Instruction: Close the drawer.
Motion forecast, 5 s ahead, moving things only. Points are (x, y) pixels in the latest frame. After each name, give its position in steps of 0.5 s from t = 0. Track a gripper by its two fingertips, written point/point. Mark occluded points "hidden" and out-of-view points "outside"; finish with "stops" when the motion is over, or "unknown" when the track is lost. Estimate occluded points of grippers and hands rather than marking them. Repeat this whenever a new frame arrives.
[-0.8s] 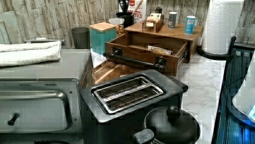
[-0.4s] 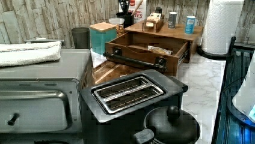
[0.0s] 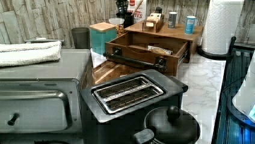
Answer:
wooden drawer with black handle: (146, 52) (146, 52) (146, 52) (146, 52) (146, 52) (146, 52) (146, 52) (147, 51) (148, 50) (152, 47) (157, 43)
black robot gripper: (122, 16)/(124, 16) (120, 28)/(122, 28) (116, 39)/(118, 39) (113, 48)/(115, 48) (116, 55)/(118, 54) (120, 62)/(122, 61) (127, 70)/(129, 69) (132, 72)/(134, 71) (135, 71)/(137, 69) (137, 64)/(138, 63) (143, 56)/(145, 55)

